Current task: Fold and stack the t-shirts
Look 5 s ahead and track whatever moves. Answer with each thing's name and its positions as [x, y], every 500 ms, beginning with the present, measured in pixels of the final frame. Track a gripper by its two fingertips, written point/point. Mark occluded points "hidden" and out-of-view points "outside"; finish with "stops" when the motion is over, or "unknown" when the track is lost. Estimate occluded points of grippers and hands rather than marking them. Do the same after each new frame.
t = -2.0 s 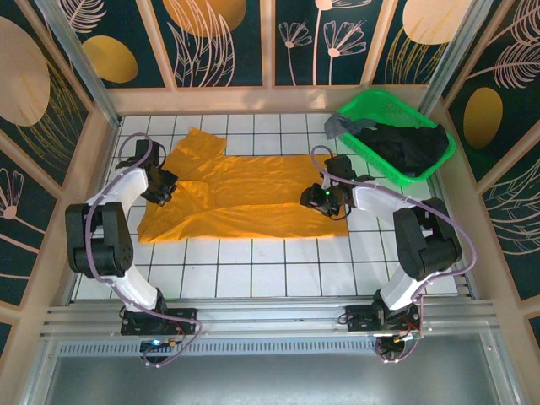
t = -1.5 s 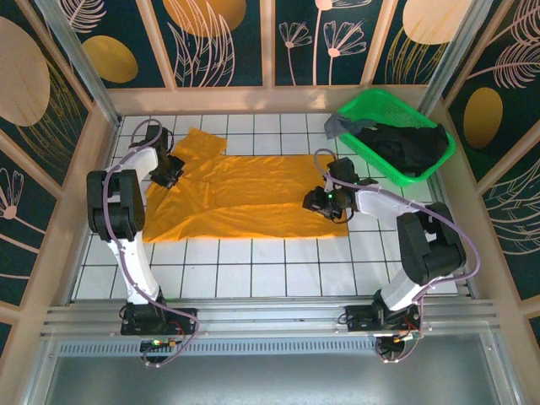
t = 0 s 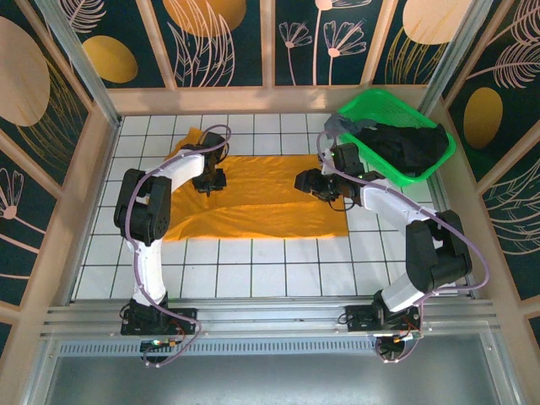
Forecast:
orange t-shirt: [240, 193] [240, 193] [240, 193] [240, 193] [238, 196] [236, 206] [234, 217] stops
robot's left gripper: [208, 189]/[215, 188] [210, 189]/[212, 189] [216, 183]/[216, 183] [205, 184]/[216, 182] [166, 222]/[171, 218] [157, 240]/[161, 234] [139, 206]/[146, 197] [161, 161]/[171, 152] [164, 161]/[176, 151] [169, 145]/[182, 138] [178, 150]/[187, 146]
robot's right gripper: [295, 185]/[306, 190] [295, 185]/[306, 190] [295, 186]/[306, 191] [304, 195]/[315, 200] [322, 210]/[330, 214] [327, 229]/[337, 234] [327, 189]/[337, 195] [328, 171]/[336, 174] [329, 171]/[331, 172] stops

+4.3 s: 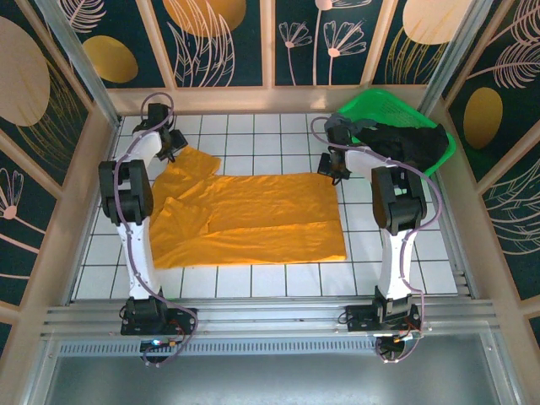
orange t-shirt: [234, 217] [234, 217] [234, 217] [235, 219] [238, 224] [238, 233] [239, 235] [239, 236] [239, 236] [239, 221] [240, 206]
robot's left gripper: [166, 152]/[180, 144] [176, 148]/[188, 142] [183, 149]/[183, 148] [177, 151]/[178, 150] [164, 186]/[165, 186] [152, 234]/[152, 234] [145, 244]/[146, 244] [141, 252]/[146, 244] [150, 225]/[157, 217] [147, 217]/[151, 214] [147, 188]/[154, 180]
robot's right gripper: [329, 171]/[329, 171] [329, 172]/[329, 172] [328, 172]/[328, 173] [328, 171]/[328, 171] [331, 180]/[331, 180] [338, 207]/[339, 207] [340, 212]/[342, 212] [340, 211]/[347, 213] [324, 209]/[327, 210] [324, 197]/[326, 198] [319, 165]/[326, 168]

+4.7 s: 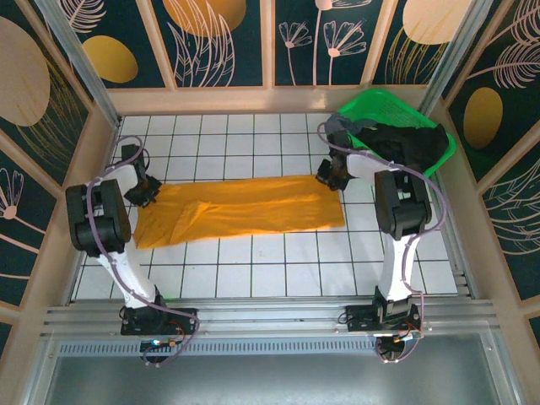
orange t-shirt: [239, 210] [241, 203] stops
robot's left gripper: [148, 201]/[151, 197] [155, 174]/[163, 166] [190, 192]/[198, 187] [193, 195]/[202, 191] [204, 205]/[208, 203] [209, 204]/[215, 200] [219, 209]/[223, 207] [207, 205]/[216, 201] [162, 212]/[170, 207] [164, 211]/[169, 208] [165, 207]/[166, 206]
robot's right gripper: [324, 182]/[326, 183] [314, 159]/[325, 163] [297, 173]/[308, 177] [294, 173]/[305, 177] [294, 172]/[304, 177] [294, 173]/[305, 178] [296, 181]/[306, 185] [294, 180]/[304, 184] [282, 184]/[293, 188] stops

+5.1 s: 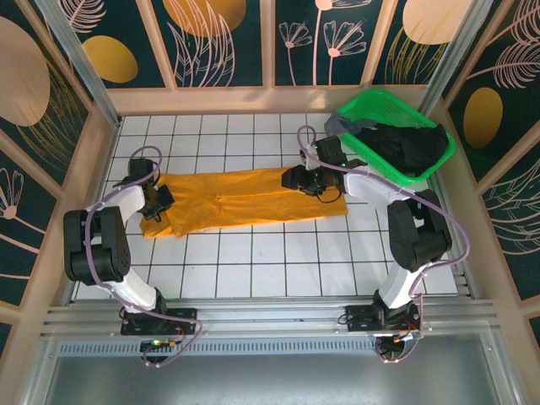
orange t-shirt: [242, 199] [242, 199] [242, 199] [244, 199] [255, 198] [266, 198] [273, 198] [269, 198] [265, 199] [263, 193] [263, 183]
robot's left gripper: [164, 206]/[164, 206] [160, 190]/[160, 190] [149, 199]/[159, 194] [182, 211]/[187, 207] [202, 167]/[206, 163] [247, 137]/[253, 133] [241, 145]/[252, 137] [238, 265]/[250, 260] [238, 280]/[251, 272] [246, 279]/[248, 278] [245, 255]/[246, 255]
robot's right gripper: [282, 184]/[292, 188] [282, 184]/[293, 187] [301, 177]/[310, 180] [320, 178]/[324, 179] [333, 212]/[338, 213] [292, 249]/[300, 253] [310, 236]/[323, 241] [320, 259]/[330, 262] [307, 267]/[307, 267] [295, 271]/[296, 271] [294, 247]/[294, 247]

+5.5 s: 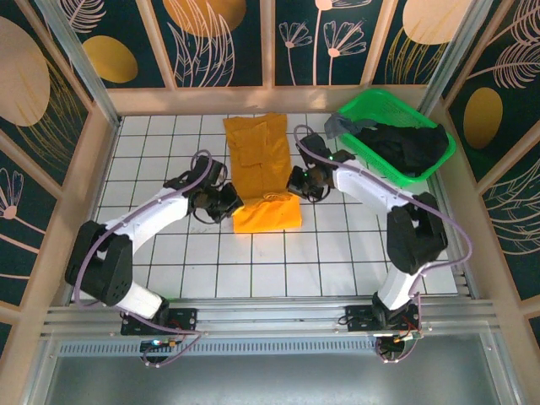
robot's left gripper: [241, 208]/[241, 207] [238, 180]/[239, 180] [222, 191]/[232, 180] [232, 224]/[240, 214] [238, 213]/[238, 213] [228, 219]/[228, 219] [231, 171]/[231, 171] [234, 144]/[244, 131] [219, 195]/[226, 183] [245, 201]/[250, 186] [259, 197]/[261, 180]
robot's right gripper: [293, 192]/[294, 192] [290, 168]/[290, 168] [291, 170]/[305, 176] [293, 207]/[306, 214] [292, 208]/[293, 209] [287, 224]/[288, 224] [282, 174]/[282, 174] [285, 129]/[297, 141] [294, 161]/[306, 170] [287, 180]/[299, 189] [290, 178]/[301, 187]

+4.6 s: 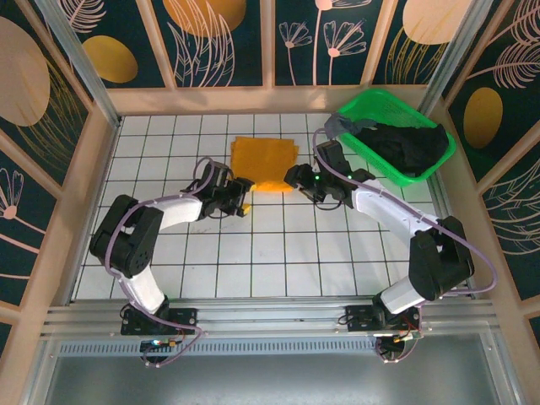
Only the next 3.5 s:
orange t-shirt: [263, 164] [263, 163] [257, 159] [216, 146] [159, 141] [147, 140] stops
robot's left gripper: [249, 204]/[253, 188] [261, 196]/[264, 179] [269, 184]/[269, 184] [212, 165]/[212, 164] [152, 160]/[152, 160] [138, 168]/[151, 146] [115, 185]/[133, 160] [134, 196]/[162, 184]
robot's right gripper: [287, 180]/[299, 188] [291, 178]/[302, 187] [294, 175]/[306, 185] [300, 172]/[311, 182] [299, 174]/[310, 183] [288, 149]/[305, 162] [366, 129]/[390, 147] [372, 193]/[401, 202]

